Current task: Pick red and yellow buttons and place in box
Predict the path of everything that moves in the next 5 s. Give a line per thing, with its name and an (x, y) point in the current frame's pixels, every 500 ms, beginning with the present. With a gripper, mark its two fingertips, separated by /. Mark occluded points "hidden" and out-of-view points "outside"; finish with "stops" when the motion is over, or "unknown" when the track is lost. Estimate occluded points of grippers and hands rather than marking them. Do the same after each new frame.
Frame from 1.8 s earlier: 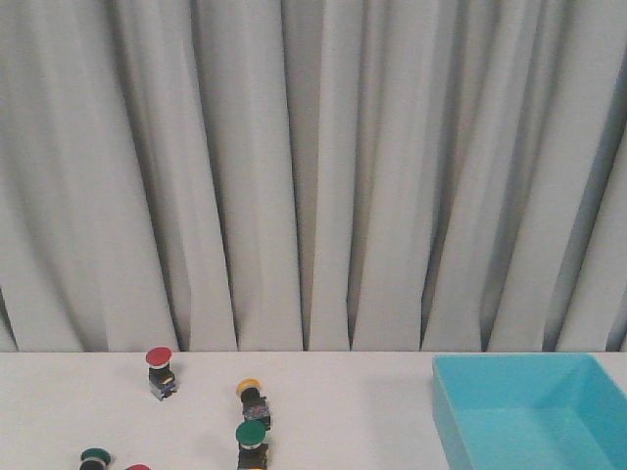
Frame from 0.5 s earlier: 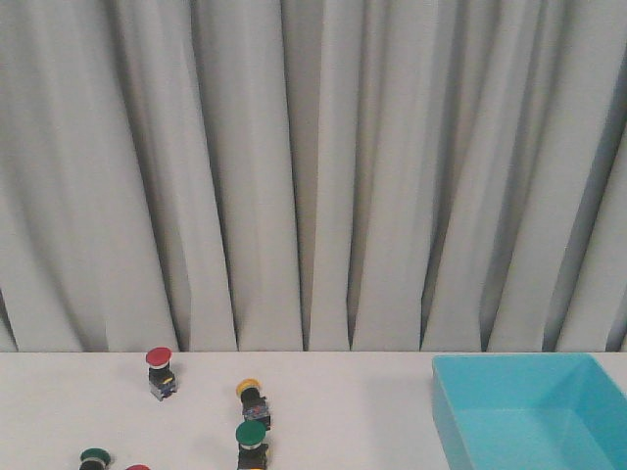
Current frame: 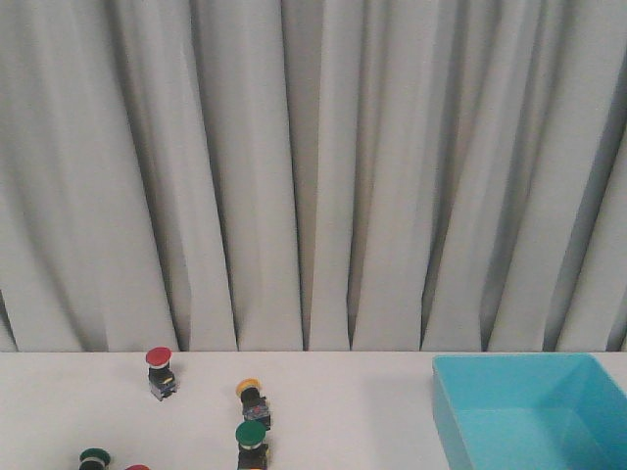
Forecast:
red push button: (138, 468) (138, 468) (138, 468) (138, 468) hidden hidden hidden hidden hidden (306, 288) (326, 306)
robot's left gripper: outside outside (39, 337)/(92, 337) (94, 415)/(139, 419) (105, 450)/(148, 461) outside outside outside outside (239, 272)/(255, 273) (325, 294)/(343, 308)
robot's right gripper: outside (615, 307)/outside (597, 332)/outside (592, 350)/outside (591, 358)/outside (590, 361)/outside (590, 361)/outside (590, 361)/outside (591, 350)/outside (439, 389)/(485, 320) (353, 416)/(397, 327)

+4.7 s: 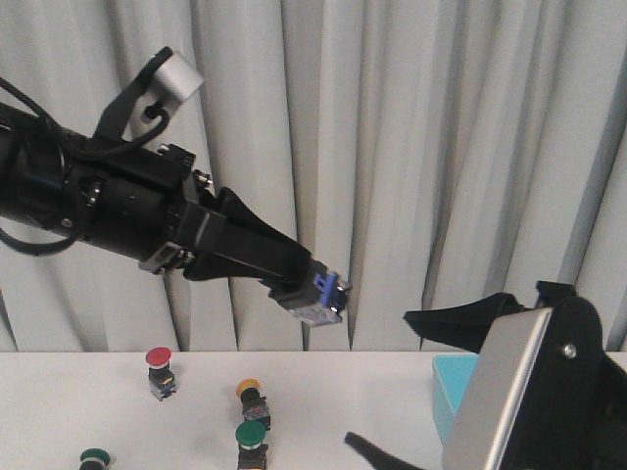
red push button: (306, 288) (341, 320) (375, 351) (404, 378) (405, 381) (432, 323) (555, 337) (539, 404) hidden (485, 463) (485, 463)
robot's left gripper: (280, 258)/(296, 264) (344, 326)/(362, 348) (373, 353)/(393, 382) (373, 354)/(393, 382) (374, 324)/(407, 362) (270, 132)/(308, 168) (27, 75)/(51, 88) (91, 234)/(91, 234) (114, 220)/(114, 220) (120, 238)/(169, 266) (191, 345)/(249, 373)
robot's right gripper: (370, 422)/(413, 337) (353, 416)/(397, 327) (356, 410)/(390, 339) (361, 404)/(379, 364) (361, 400)/(379, 361) (376, 379)/(396, 344) (582, 331)/(609, 330) (525, 450)/(547, 449) outside (495, 393)/(534, 386) (546, 291)/(597, 273)

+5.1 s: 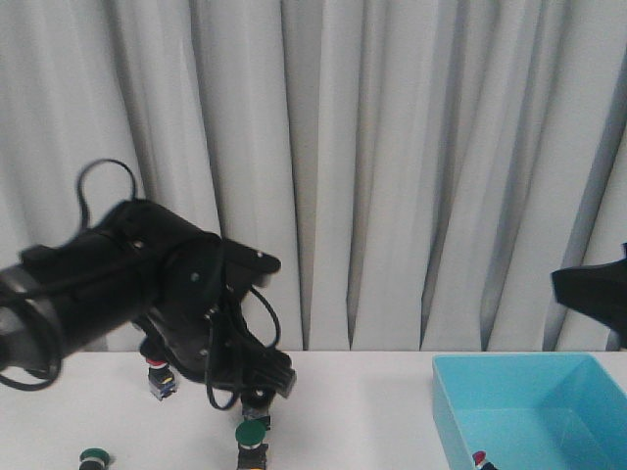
yellow push button: (255, 468) (255, 468) (255, 468) hidden hidden hidden (278, 410) (328, 343) (385, 274) (410, 286) (435, 292)
robot's left gripper: (205, 369)/(260, 395) (234, 438)/(285, 460) (228, 461)/outside outside outside outside outside (313, 297)/(340, 303) (354, 256)/(381, 255) (365, 260)/(392, 260) (397, 277)/(427, 281)
robot's right gripper: (568, 285)/(622, 264) (623, 273)/outside (615, 281)/outside (615, 281)/outside (615, 284)/outside (616, 284)/outside (616, 289)/outside (511, 344)/(540, 278) (443, 329)/(471, 268) (403, 341)/(425, 268) (405, 325)/(422, 274)

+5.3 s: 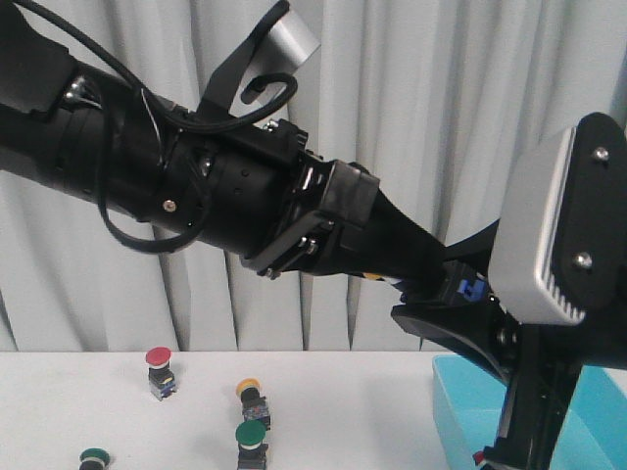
yellow push button: (431, 280) (429, 281) (437, 272) (503, 199) (542, 339) (552, 432) (550, 461) (555, 468) stops
robot's left gripper: (399, 261)/(430, 262) (399, 243)/(436, 248) (346, 198)/(388, 224) outside outside outside outside outside outside outside outside
robot's right gripper: (404, 313)/(418, 276) (403, 315)/(417, 279) (425, 312)/(440, 277) (499, 236)/(525, 218) (560, 362)/(585, 360) (545, 468)/(567, 468) outside (535, 436)/(575, 435) outside outside outside

